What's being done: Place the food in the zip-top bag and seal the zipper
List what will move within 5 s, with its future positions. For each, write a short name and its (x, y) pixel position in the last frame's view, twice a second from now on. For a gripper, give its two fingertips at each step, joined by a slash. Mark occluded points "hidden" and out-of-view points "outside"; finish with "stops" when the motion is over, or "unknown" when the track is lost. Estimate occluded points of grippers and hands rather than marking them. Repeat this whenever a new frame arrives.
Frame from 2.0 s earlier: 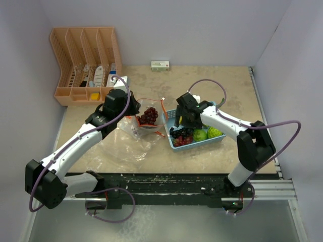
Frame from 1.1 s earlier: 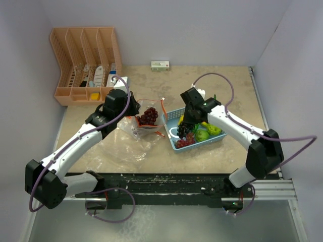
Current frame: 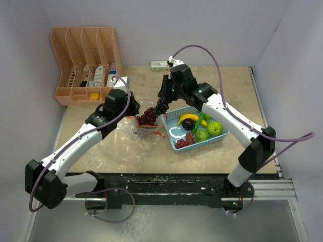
black grape bunch: (161, 106) (150, 115) (155, 119) stops
light red grape bunch: (185, 141) (185, 141) (185, 141) (185, 141) (186, 142) (187, 143) (188, 143) (187, 144) (186, 145) (182, 136) (179, 116)
robot's right gripper: (159, 95)/(163, 94) (141, 101)/(153, 99) (162, 102)/(178, 102) (175, 129)/(188, 129) (176, 142)/(184, 141) (181, 140)/(181, 140) (181, 129)/(186, 129) (178, 143)/(194, 142) (180, 146)/(190, 146) (183, 130)/(183, 130) (182, 108)/(182, 108)

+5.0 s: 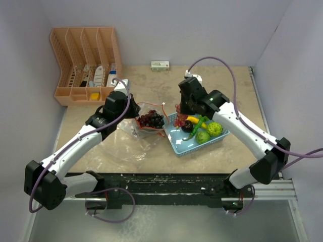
clear zip-top bag with orange zipper: (145, 122) (145, 122) (145, 122) (145, 122) (145, 122) (145, 122) (145, 122) (143, 118) (141, 115) stops
dark red grape bunch: (146, 119) (146, 119) (146, 120) (145, 120) (144, 120) (144, 120) (144, 121) (142, 122) (140, 122) (134, 123) (127, 124)
black grape bunch: (156, 120) (156, 120) (156, 121) (156, 122) (156, 122) (156, 122) (156, 122) (151, 118) (145, 114) (142, 115) (141, 117)
light red grape bunch: (180, 116) (166, 109) (156, 113) (155, 118) (154, 119) (154, 119) (153, 119) (148, 115) (142, 110) stops
robot's left gripper: (139, 108)/(139, 108) (139, 108)/(139, 108) (139, 108)/(139, 108) (139, 107)/(139, 107) (139, 108)/(139, 108) (139, 108)/(139, 108) (139, 108)/(139, 108) (134, 97)/(134, 97) (129, 91)/(129, 91) (133, 107)/(133, 107) (136, 94)/(136, 94)
robot's right gripper: (182, 110)/(183, 110) (168, 100)/(168, 100) (157, 107)/(158, 107) (152, 110)/(154, 110) (155, 106)/(164, 103) (166, 121)/(173, 119) (166, 125)/(168, 124) (159, 105)/(159, 105) (149, 102)/(149, 102) (156, 111)/(165, 110) (178, 102)/(190, 103)

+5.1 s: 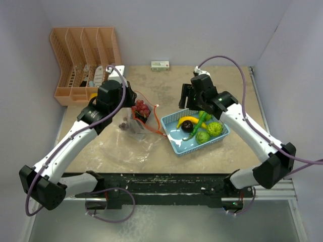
dark red grape bunch: (126, 125) (124, 129) (124, 129) (124, 129) (124, 129) (124, 129) (124, 129) (127, 130) (138, 132) (149, 134) (147, 136)
black grape bunch: (140, 117) (141, 122) (142, 122) (142, 122) (142, 122) (142, 122) (141, 122) (141, 123) (145, 123) (148, 123) (147, 125)
light red grape bunch: (142, 109) (149, 114) (150, 114) (150, 114) (150, 114) (150, 114) (149, 114) (147, 113) (143, 108) (139, 104) (141, 107)
dark purple plum: (187, 126) (187, 126) (187, 126) (187, 125) (171, 111) (150, 119) (147, 119) (145, 120) (146, 120) (147, 119) (148, 123)
robot's left gripper: (136, 94)/(136, 94) (142, 106)/(142, 106) (142, 106)/(142, 106) (142, 106)/(142, 106) (142, 106)/(142, 106) (143, 105)/(143, 105) (140, 103)/(140, 103) (141, 104)/(141, 104) (141, 103)/(141, 103) (133, 101)/(133, 101) (151, 115)/(153, 115)
robot's right gripper: (180, 104)/(193, 105) (178, 122)/(193, 122) (181, 129)/(195, 129) (183, 127)/(194, 127) (164, 113)/(175, 112) (144, 118)/(154, 115) (136, 118)/(152, 114) (151, 114)/(166, 112) (158, 123)/(158, 123) (143, 93)/(143, 93) (148, 110)/(148, 110)

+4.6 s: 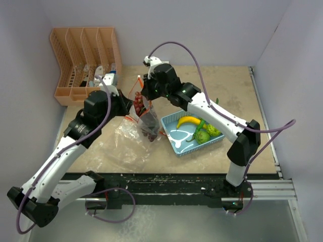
clear zip-top bag with orange zipper: (144, 111) (144, 116) (144, 121) (148, 119) (151, 120) (158, 126) (164, 132) (171, 132) (173, 130) (173, 128) (169, 132)
dark red grape bunch: (150, 134) (146, 137) (142, 140) (153, 137) (160, 137) (164, 137) (167, 137) (174, 136) (174, 134) (175, 130) (172, 134)
black grape bunch: (149, 123) (147, 126) (144, 129) (150, 126) (155, 126) (158, 133) (161, 140) (154, 139) (152, 138) (150, 135) (145, 138)
light red grape bunch: (139, 103) (141, 108) (143, 112) (145, 112) (148, 115) (152, 122) (156, 129) (158, 135) (158, 136) (159, 135) (155, 139)
dark purple plum: (147, 118) (148, 123) (148, 128) hidden hidden hidden (169, 151) (178, 147) (180, 141) (182, 136) (176, 143)
robot's left gripper: (133, 101)/(133, 101) (151, 114)/(156, 115) (121, 84)/(139, 94) (105, 88)/(126, 95) (84, 94)/(106, 91) (116, 95)/(134, 105) (142, 102)/(152, 120) (153, 106)/(156, 127) (158, 110)/(159, 128) (161, 113)/(160, 121) (160, 121)/(160, 121)
robot's right gripper: (142, 93)/(142, 93) (150, 112)/(150, 112) (149, 112)/(149, 112) (150, 107)/(150, 107) (154, 105)/(154, 105) (160, 111)/(160, 111) (163, 112)/(163, 112) (164, 113)/(164, 113) (162, 111)/(162, 111) stops

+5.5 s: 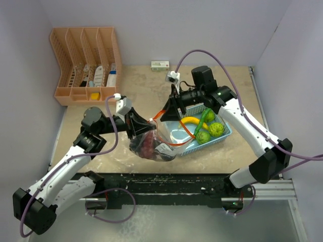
clear zip-top bag with orange zipper: (159, 139) (153, 138) (153, 138) (153, 138) (153, 138) (153, 138) (153, 138) (153, 138) (153, 140) (153, 141) (154, 142)
dark purple plum: (167, 155) (165, 149) stops
robot's left gripper: (156, 126)/(156, 126) (150, 129)/(150, 129) (148, 129)/(148, 129) (148, 128)/(148, 128) (148, 128)/(148, 128) (148, 127)/(148, 127) (148, 127)/(148, 127) (148, 128)/(148, 128) (146, 126)/(147, 128) (148, 123)/(149, 125) (147, 128)/(148, 130)
robot's right gripper: (160, 119)/(162, 111) (164, 107)/(169, 97) (150, 117)/(153, 106) (145, 118)/(148, 108) (151, 115)/(155, 104) (145, 125)/(148, 114) (146, 126)/(148, 118) (147, 122)/(148, 122) (148, 125)/(148, 125) (149, 127)/(149, 127) (149, 129)/(149, 129)

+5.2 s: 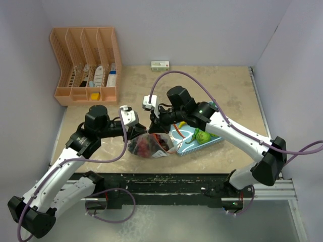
robot's left gripper: (147, 129)/(147, 132) (148, 130)/(149, 138) (144, 125)/(149, 138) (149, 124)/(152, 135) (154, 132)/(154, 132) (150, 131)/(150, 131) (150, 131)/(150, 131) (150, 131)/(150, 131) (150, 130)/(150, 130) (150, 129)/(150, 129) (149, 127)/(149, 127)
robot's right gripper: (149, 130)/(149, 130) (150, 131)/(150, 130) (150, 127)/(150, 127) (150, 127)/(150, 127) (151, 127)/(151, 127) (153, 124)/(156, 112) (146, 131)/(147, 117) (145, 127)/(145, 120) (145, 126)/(145, 124) (146, 124)/(146, 123) (151, 122)/(151, 122)

